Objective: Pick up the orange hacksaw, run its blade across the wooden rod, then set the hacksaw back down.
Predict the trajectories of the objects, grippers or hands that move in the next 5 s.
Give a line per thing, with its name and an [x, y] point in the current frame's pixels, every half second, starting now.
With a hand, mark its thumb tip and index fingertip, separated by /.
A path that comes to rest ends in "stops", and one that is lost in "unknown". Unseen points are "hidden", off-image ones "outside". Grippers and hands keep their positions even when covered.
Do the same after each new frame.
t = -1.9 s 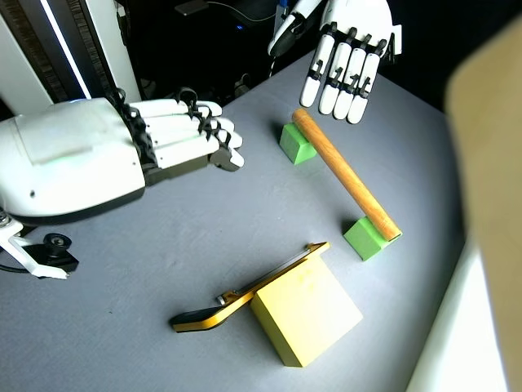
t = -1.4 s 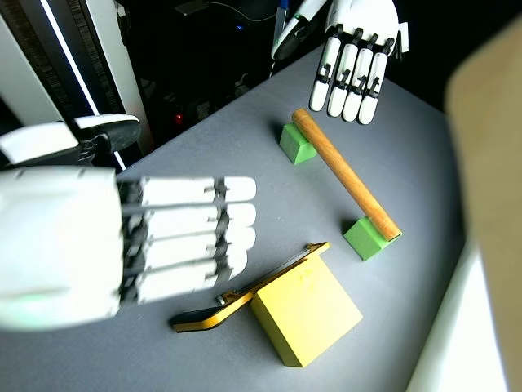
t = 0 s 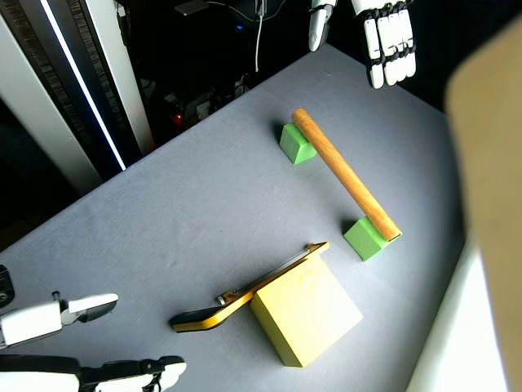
orange hacksaw with black handle: [241, 293] [241, 293] [241, 293] [241, 293] [242, 293] [243, 293] [243, 293] [241, 291] [239, 274] [237, 257] [240, 244]
left robot hand: [117, 299]/[186, 364] [158, 291]/[224, 352] [192, 282]/[255, 340] [212, 277]/[270, 332] [221, 278]/[275, 331] [224, 280]/[277, 333] [225, 284]/[273, 332] [223, 298]/[254, 321] [225, 290]/[249, 295] [227, 273]/[250, 269] [228, 253]/[250, 253]
right robot hand: [313, 50]/[377, 88] [301, 51]/[364, 89] [278, 47]/[328, 91] [253, 46]/[281, 99] [254, 62]/[281, 115] [261, 73]/[292, 123] [262, 75]/[293, 125] [267, 80]/[301, 128] [264, 81]/[299, 129] stops

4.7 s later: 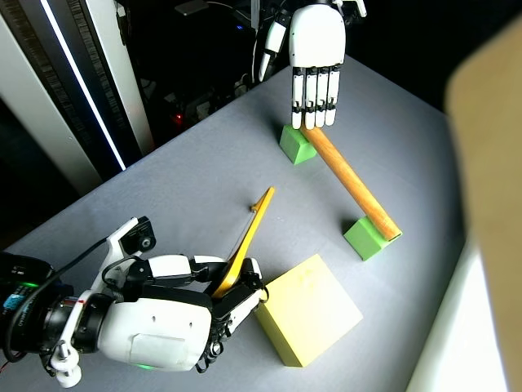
orange hacksaw with black handle: [236, 253] [242, 238] [252, 245] [284, 218] [309, 195] [311, 188] [317, 178] [330, 162] [343, 149] [338, 154] [320, 174]
left robot hand: [228, 265]/[253, 261] [228, 246]/[249, 247] [221, 257]/[241, 266] [260, 226]/[280, 232] [291, 201]/[311, 203] [295, 194]/[314, 195] [297, 185]/[314, 186] [307, 167]/[324, 169] [322, 152]/[338, 155] [317, 157]/[334, 160] [298, 178]/[314, 181]

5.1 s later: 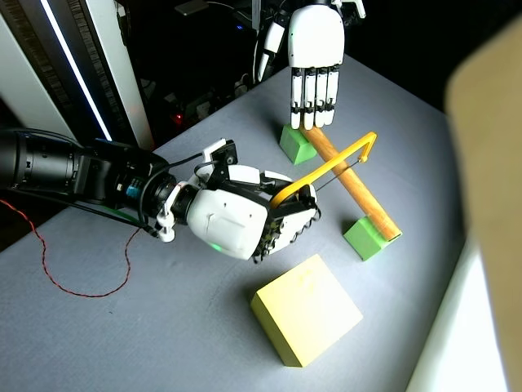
orange hacksaw with black handle: [316, 178] [320, 175] [277, 190] [234, 204] [207, 220] [191, 225] [188, 229] [187, 226] [186, 217] stops
left robot hand: [294, 182]/[310, 185] [298, 175]/[316, 179] [252, 186]/[269, 192] [207, 198]/[221, 206] [183, 213]/[194, 221] [164, 215]/[174, 223] [151, 212]/[169, 248] [153, 182]/[185, 252] [166, 136]/[214, 238] [205, 106]/[246, 117] [187, 107]/[187, 100]
right robot hand: [259, 81]/[295, 128] [260, 81]/[295, 128] [261, 81]/[295, 128] [262, 81]/[295, 128] [262, 80]/[295, 128] [264, 79]/[297, 128] [268, 76]/[302, 126] [269, 67]/[303, 118] [269, 55]/[302, 105] [282, 57]/[295, 72] [302, 49]/[300, 56]

